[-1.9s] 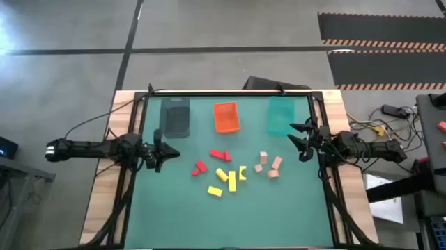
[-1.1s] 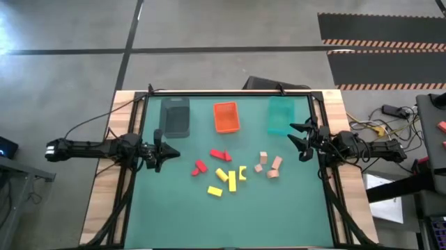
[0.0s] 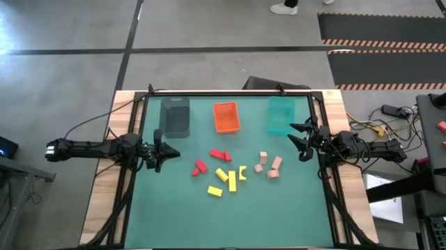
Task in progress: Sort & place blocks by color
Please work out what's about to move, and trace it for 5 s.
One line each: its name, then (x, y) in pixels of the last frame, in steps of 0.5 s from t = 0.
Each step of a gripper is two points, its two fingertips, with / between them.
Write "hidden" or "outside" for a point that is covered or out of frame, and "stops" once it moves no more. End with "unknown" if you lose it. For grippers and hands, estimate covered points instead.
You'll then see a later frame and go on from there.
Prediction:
robot's left gripper: (181, 156)/(181, 157) (181, 156)/(181, 157) (181, 152)/(181, 153) (171, 142)/(172, 143) (165, 135)/(165, 136) (159, 126)/(159, 126) (173, 118)/(173, 118) (190, 134)/(190, 134) (190, 133)/(190, 134) (190, 133)/(190, 133) (185, 125)/(185, 125)
robot's right gripper: (283, 137)/(285, 128) (286, 132)/(286, 126) (289, 124)/(289, 120) (293, 117)/(293, 114) (284, 110)/(288, 105) (284, 118)/(291, 115) (277, 116)/(285, 113) (269, 124)/(277, 121) (261, 130)/(269, 126) (249, 146)/(258, 145) (228, 148)/(236, 147)

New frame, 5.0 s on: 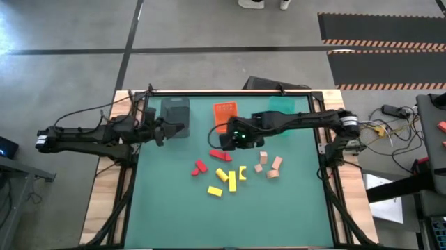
red triangular block: (227, 156) (227, 156) (227, 156) (228, 156) (229, 155) (230, 154) (245, 136) (261, 119) (267, 119) (273, 119) (278, 119)
robot's left gripper: (184, 124)/(185, 124) (171, 115)/(170, 115) (159, 111)/(158, 111) (158, 110)/(158, 110) (158, 110)/(158, 110) (158, 110)/(158, 110) (158, 109)/(158, 109) (157, 104)/(157, 105) (154, 98)/(154, 99) (153, 96)/(153, 96) (152, 95)/(152, 95)
robot's right gripper: (228, 149)/(236, 148) (222, 150)/(231, 148) (224, 154)/(232, 151) (224, 154)/(231, 152) (226, 152)/(227, 152) (227, 150)/(228, 150) (238, 132)/(238, 132) (263, 111)/(264, 111) (276, 108)/(276, 108) (275, 113)/(275, 113) (276, 115)/(277, 115)

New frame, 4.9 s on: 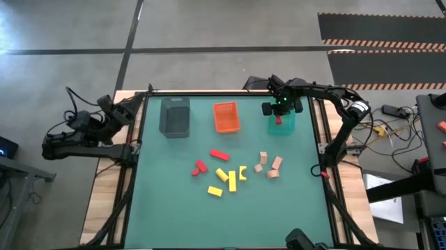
robot's left gripper: (152, 95)/(152, 95) (153, 95)/(153, 96) (164, 99)/(164, 99) (175, 105)/(175, 105) (199, 119)/(199, 119) (220, 142)/(220, 142) (201, 172)/(202, 172) (215, 177)/(215, 177) (228, 178)/(229, 178) (230, 177)/(230, 177) (231, 174)/(232, 173)
robot's right gripper: (276, 115)/(277, 115) (272, 109)/(277, 109) (267, 101)/(271, 101) (262, 126)/(265, 125) (269, 139)/(271, 137) (261, 142)/(261, 139) (261, 147)/(261, 146) (271, 146)/(271, 145) (272, 146)/(272, 145) stops

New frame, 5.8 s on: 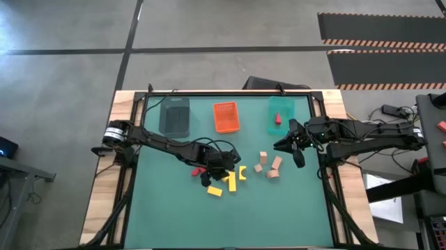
robot's left gripper: (229, 174)/(234, 171) (222, 175)/(226, 172) (219, 176)/(223, 172) (214, 177)/(218, 174) (205, 181)/(209, 179) (201, 180)/(206, 179) (213, 179)/(218, 177) (228, 175)/(232, 174) (222, 174)/(228, 173) (219, 174)/(226, 172) (217, 175)/(222, 174)

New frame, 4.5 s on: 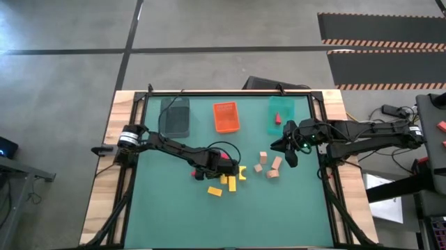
yellow cylinder block: (224, 177) (221, 176) (218, 174) (205, 158) (184, 131) (173, 116) (175, 117) (175, 117) (176, 117) stops
robot's left gripper: (219, 174)/(226, 172) (217, 175)/(222, 174) (218, 172)/(223, 171) (197, 147)/(202, 147) (178, 115)/(183, 115) (174, 111)/(179, 112) (174, 114)/(179, 114) stops
robot's right gripper: (270, 148)/(270, 147) (270, 148)/(270, 147) (270, 148)/(270, 147) (267, 146)/(267, 144) (251, 133)/(252, 132) (246, 127)/(247, 126) stops

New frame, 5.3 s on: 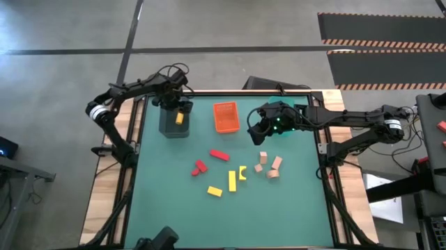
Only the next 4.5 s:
yellow cylinder block: (180, 118) (177, 117) hidden hidden (169, 117) hidden hidden hidden hidden hidden
robot's left gripper: (173, 111)/(182, 113) (176, 104)/(185, 106) (189, 116)/(195, 119) (206, 136)/(210, 141) (205, 135)/(209, 142) (201, 129)/(204, 136) (199, 126)/(202, 134) (199, 126)/(202, 133) (199, 123)/(203, 130) (199, 120)/(202, 127)
robot's right gripper: (247, 131)/(248, 131) (247, 143)/(248, 142) (250, 160)/(251, 159) (258, 167)/(259, 166) (267, 168)/(266, 166) (263, 173)/(261, 166) (261, 172)/(258, 164) (258, 173)/(255, 166) (257, 172)/(255, 167) (247, 155)/(246, 150)

